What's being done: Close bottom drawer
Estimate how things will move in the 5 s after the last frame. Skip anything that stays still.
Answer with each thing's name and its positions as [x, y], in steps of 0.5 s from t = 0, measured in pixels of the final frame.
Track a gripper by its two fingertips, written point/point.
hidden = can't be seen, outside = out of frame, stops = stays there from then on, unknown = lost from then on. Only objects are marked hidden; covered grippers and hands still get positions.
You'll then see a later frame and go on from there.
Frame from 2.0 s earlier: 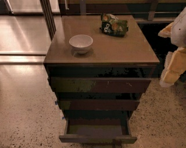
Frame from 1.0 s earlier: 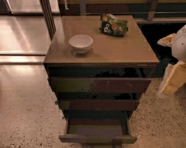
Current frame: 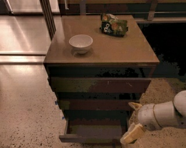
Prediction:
robot gripper: [129, 103]/[122, 142] [123, 112]/[115, 143] [117, 121]/[108, 145] [113, 128]/[109, 137] [111, 131]/[111, 133] [111, 131]/[111, 133] [111, 132]/[111, 133] [112, 133]/[112, 135] [112, 133]/[112, 135] [110, 138]/[110, 140] [108, 143]/[108, 145]

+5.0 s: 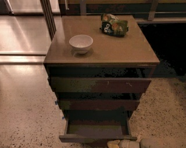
dark grey drawer: [98, 129] [98, 128] [98, 126] [98, 124] [98, 121] [98, 117] [98, 113] stops
robot gripper: [108, 143]/[108, 145] [107, 143]/[107, 145] [108, 140]/[108, 142] [109, 136]/[109, 138] [110, 132]/[110, 133] [111, 127]/[111, 128] [110, 122]/[110, 124] [110, 125]/[110, 126] [109, 134]/[109, 135] [109, 139]/[109, 140] [108, 141]/[108, 143]

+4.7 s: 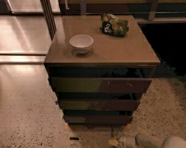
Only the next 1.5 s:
robot gripper: [109, 141]/[109, 142] [108, 142]/[108, 144] [108, 143]/[106, 145] [108, 143]/[105, 146]

